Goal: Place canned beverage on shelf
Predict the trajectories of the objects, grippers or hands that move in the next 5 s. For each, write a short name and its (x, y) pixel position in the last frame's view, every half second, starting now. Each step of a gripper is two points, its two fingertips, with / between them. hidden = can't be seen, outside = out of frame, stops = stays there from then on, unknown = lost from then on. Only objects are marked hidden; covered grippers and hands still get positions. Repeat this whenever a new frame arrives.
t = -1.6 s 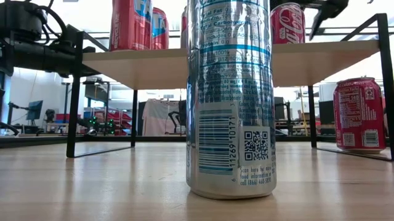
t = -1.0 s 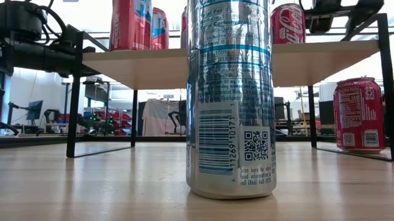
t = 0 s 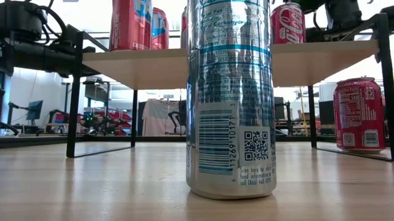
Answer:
robot's right gripper: (333, 71)/(382, 62) (327, 66)/(370, 64) (329, 67)/(372, 65) (333, 66)/(376, 64) (342, 69)/(384, 65) (363, 70)/outside (351, 68)/(380, 75) (361, 67)/(363, 80) (337, 69)/(337, 82) (347, 63)/(335, 81) (375, 60)/(354, 84)

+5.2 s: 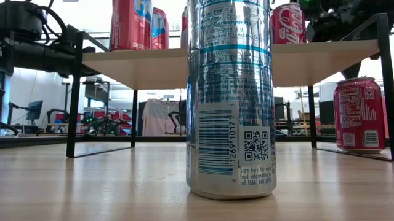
red Coca-Cola can: (360, 115) (360, 115) (360, 115) (361, 115) (364, 115) (373, 115) (381, 115) (385, 116) (390, 116) hidden hidden
robot's right gripper: (380, 60)/(355, 85) (374, 65)/(346, 89) (380, 78)/(348, 98) (372, 78)/(342, 98) (369, 86)/(344, 101) (380, 87)/(355, 102) outside/(373, 97) outside outside outside outside

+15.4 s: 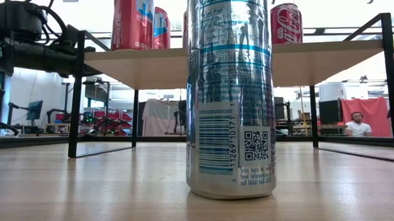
robot's right gripper: outside outside outside outside outside outside outside outside outside outside/(254, 1) outside/(256, 2)

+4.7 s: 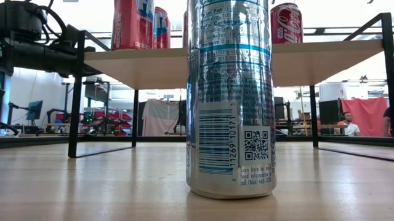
robot's right gripper: outside/(256, 2) outside outside outside outside outside outside outside outside outside outside

